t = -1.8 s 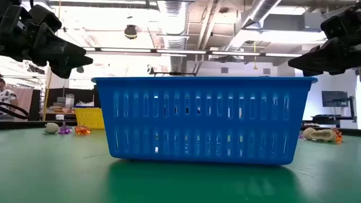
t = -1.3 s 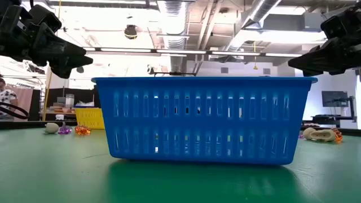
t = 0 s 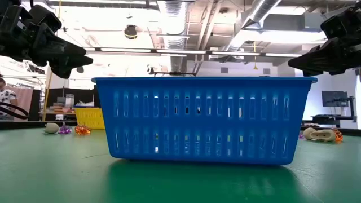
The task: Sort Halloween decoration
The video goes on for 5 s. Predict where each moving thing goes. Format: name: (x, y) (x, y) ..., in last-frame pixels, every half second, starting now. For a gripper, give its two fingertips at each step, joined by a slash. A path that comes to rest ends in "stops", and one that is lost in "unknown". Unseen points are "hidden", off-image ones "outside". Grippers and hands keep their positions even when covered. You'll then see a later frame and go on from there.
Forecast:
robot's left gripper: (91, 61)/(84, 54) (91, 61)/(85, 54) (97, 33)/(94, 24) (118, 51)/(120, 47) (135, 63)/(135, 60) (136, 71)/(136, 69) (136, 71)/(136, 69) (136, 71)/(136, 69) (133, 75)/(134, 74) (114, 76)/(119, 78) (115, 75)/(119, 77)
robot's right gripper: (287, 69)/(285, 70) (287, 69)/(285, 70) (281, 34)/(280, 34) (253, 66)/(254, 66) (264, 105)/(268, 105) (265, 124)/(269, 123) (268, 129)/(271, 128) (266, 121)/(266, 121) (197, 80)/(197, 80) (129, 87)/(129, 87) (119, 96)/(121, 97)

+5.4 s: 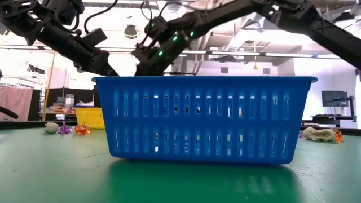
robot's left gripper: (115, 75)/(119, 77) (127, 73)/(125, 71) (110, 100)/(106, 101) (75, 109)/(68, 109) (65, 128)/(56, 130) (63, 129)/(60, 130) (95, 95)/(95, 95) (113, 92)/(113, 92) (109, 95)/(109, 96) (143, 78)/(142, 75) (173, 92)/(170, 90)
robot's right gripper: (131, 83)/(136, 86) (189, 59)/(188, 64) (209, 52)/(207, 58) (213, 55)/(210, 60) (214, 57)/(211, 61) (214, 56)/(211, 61) (214, 56)/(210, 61) (213, 54)/(209, 59) (213, 54)/(209, 59) (213, 54)/(209, 59) (217, 65)/(214, 69)

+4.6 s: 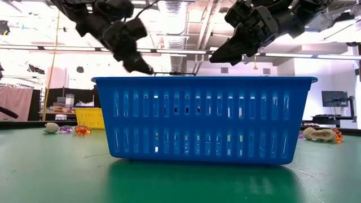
robot's left gripper: (154, 73)/(153, 69) (173, 98)/(169, 97) (159, 73)/(158, 72) (154, 72)/(151, 71) (153, 74)/(150, 73) (152, 75)/(149, 74) (151, 76)/(149, 75) (138, 81)/(137, 82) (126, 71)/(128, 71) (121, 62)/(123, 62) (121, 62)/(123, 62)
robot's right gripper: (213, 55)/(210, 59) (217, 71)/(215, 74) (210, 100)/(214, 103) (197, 110)/(202, 113) (198, 124)/(203, 126) (203, 131)/(209, 132) (208, 134)/(210, 134) (194, 103)/(194, 103) (130, 81)/(131, 81) (108, 93)/(110, 95) (141, 83)/(146, 86)

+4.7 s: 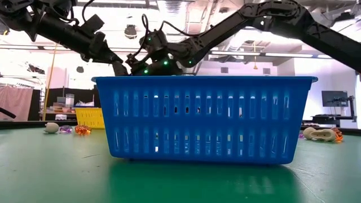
purple spider ring: (300, 135) (300, 135) (300, 135) (300, 135) (299, 135) hidden (155, 69) hidden hidden hidden hidden
robot's left gripper: (121, 63)/(123, 62) (123, 61)/(124, 60) (123, 61)/(125, 60) (130, 65)/(131, 64) (131, 66)/(132, 65) (131, 67)/(132, 65) (131, 66)/(132, 65) (119, 66)/(121, 66) (116, 64)/(118, 64) (124, 56)/(123, 54) (149, 76)/(144, 75)
robot's right gripper: (110, 91)/(115, 94) (179, 75)/(181, 79) (264, 92)/(264, 97) (290, 120)/(294, 121) (300, 138)/(303, 136) (284, 126)/(284, 126) (170, 64)/(170, 64) (124, 84)/(124, 84) (117, 89)/(120, 92) (172, 55)/(174, 60) (230, 44)/(228, 49)

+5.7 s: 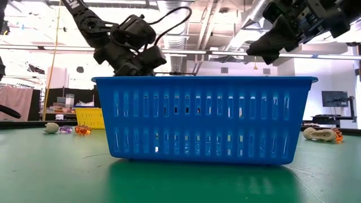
robot's left gripper: (170, 107)/(166, 107) (177, 118)/(173, 120) (174, 123)/(171, 124) (173, 124)/(170, 125) (172, 132)/(169, 133) (171, 132)/(169, 133) (172, 123)/(172, 123) (155, 97)/(155, 97) (124, 109)/(124, 109) (131, 106)/(131, 106) (135, 106)/(135, 106)

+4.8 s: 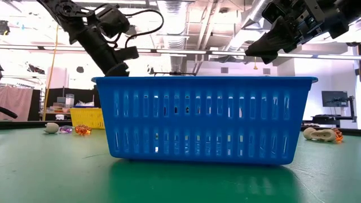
robot's left gripper: (136, 97)/(136, 97) (136, 110)/(136, 110) (129, 110)/(129, 110) (137, 95)/(137, 95) (110, 94)/(110, 94) (105, 96)/(106, 97) (141, 78)/(141, 74) (158, 61)/(153, 57) (136, 42)/(133, 37) (132, 41)/(128, 37) (132, 42)/(129, 38)
robot's right gripper: (249, 48)/(245, 52) (249, 48)/(245, 53) (249, 49)/(245, 53) (249, 49)/(245, 53) (249, 49)/(245, 54) (248, 48)/(245, 53) (244, 50)/(241, 54) (221, 73)/(220, 75) (203, 91)/(206, 92) (203, 118)/(208, 118) (204, 124)/(209, 124)

